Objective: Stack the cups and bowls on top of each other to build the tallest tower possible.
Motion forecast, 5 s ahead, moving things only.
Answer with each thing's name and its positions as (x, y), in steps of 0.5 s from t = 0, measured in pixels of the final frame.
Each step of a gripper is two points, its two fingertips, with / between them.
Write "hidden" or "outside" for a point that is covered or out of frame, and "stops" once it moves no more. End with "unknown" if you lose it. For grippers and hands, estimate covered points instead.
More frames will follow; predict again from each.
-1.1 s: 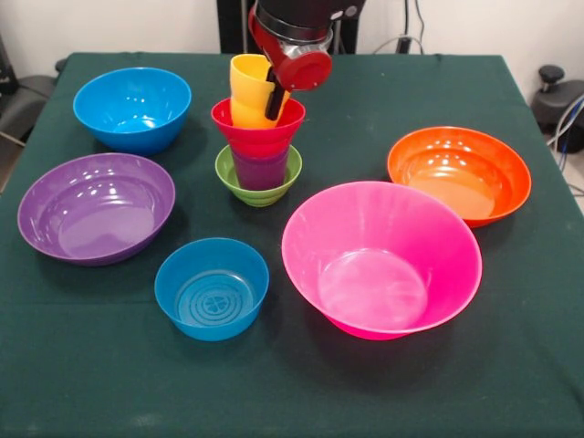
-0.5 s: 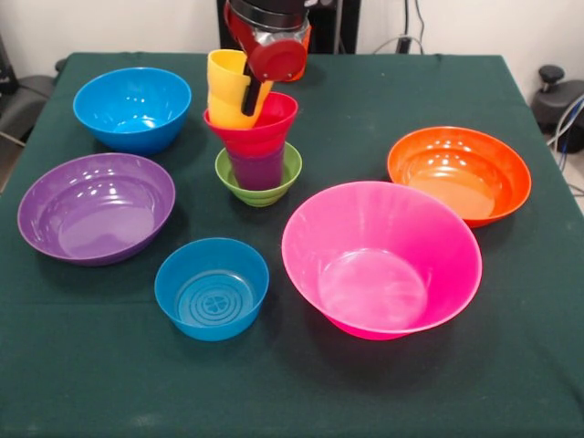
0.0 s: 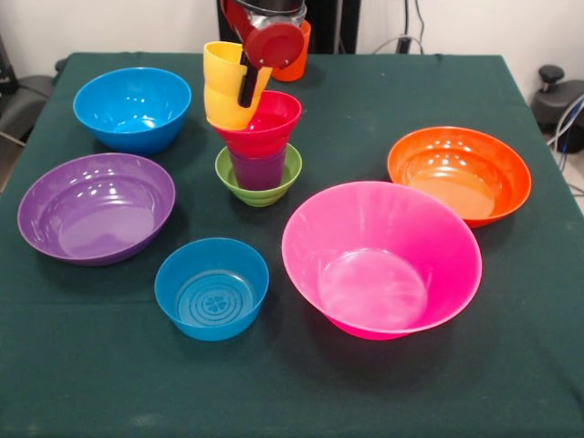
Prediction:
yellow cup: (235, 86) (237, 87) (251, 87) (274, 87) (281, 85) (274, 76) (262, 69) (262, 66) (266, 66) (273, 69) (271, 75)
robot gripper: (244, 105)/(243, 85) (247, 106)/(246, 86) (262, 107)/(260, 87) (287, 107)/(285, 87) (294, 104)/(291, 84) (285, 94)/(283, 75) (272, 88)/(270, 69) (272, 85)/(270, 66) (276, 84)/(274, 65) (283, 87)/(281, 67) (281, 92)/(279, 73)

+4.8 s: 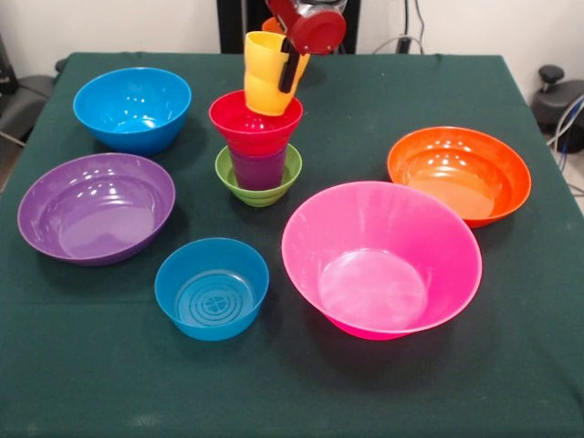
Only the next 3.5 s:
yellow cup: (274, 73) (267, 78) (263, 78) (262, 78) (257, 94) (254, 105) stops
robot gripper: (284, 90)/(282, 71) (277, 94)/(276, 75) (273, 94)/(271, 75) (271, 94)/(269, 75) (274, 100)/(265, 76) (275, 105)/(261, 79) (275, 104)/(260, 77) (265, 90)/(252, 64)

